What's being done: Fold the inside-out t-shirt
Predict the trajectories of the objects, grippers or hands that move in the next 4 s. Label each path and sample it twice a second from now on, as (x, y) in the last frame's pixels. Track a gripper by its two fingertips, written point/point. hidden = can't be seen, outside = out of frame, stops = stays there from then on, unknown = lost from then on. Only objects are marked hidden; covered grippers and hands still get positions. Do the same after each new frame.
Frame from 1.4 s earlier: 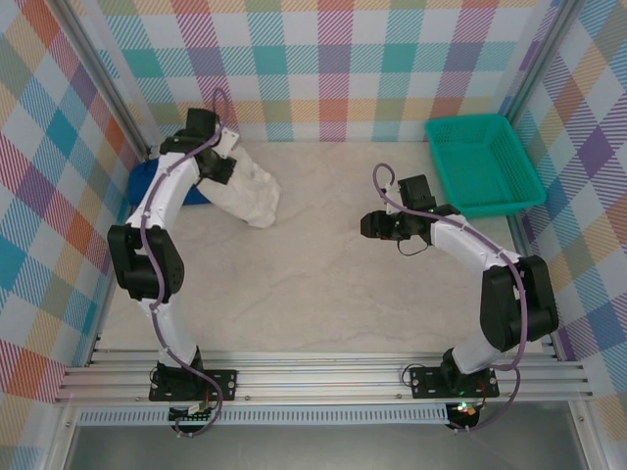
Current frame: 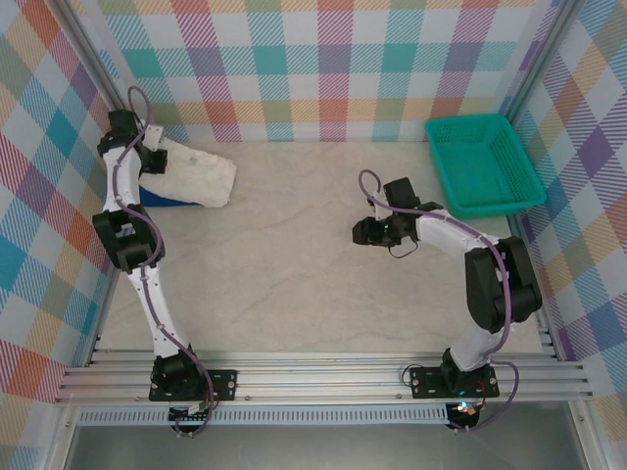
folded white t-shirt: (188, 173) (185, 170) (172, 165) (169, 171) stops
robot's left gripper: (157, 165)/(159, 165) (155, 162)/(157, 162) (140, 158)/(141, 157) (124, 177)/(143, 172) (114, 171)/(138, 161) (148, 203)/(177, 182) (177, 248)/(210, 236) (191, 239)/(223, 233) (193, 237)/(226, 232)
robot's right gripper: (354, 238)/(367, 239) (349, 240)/(362, 241) (348, 243)/(361, 244) (346, 244)/(359, 244) (354, 230)/(369, 228) (382, 215)/(418, 211) (410, 236)/(445, 232) (410, 227)/(444, 224) (414, 227)/(446, 227)

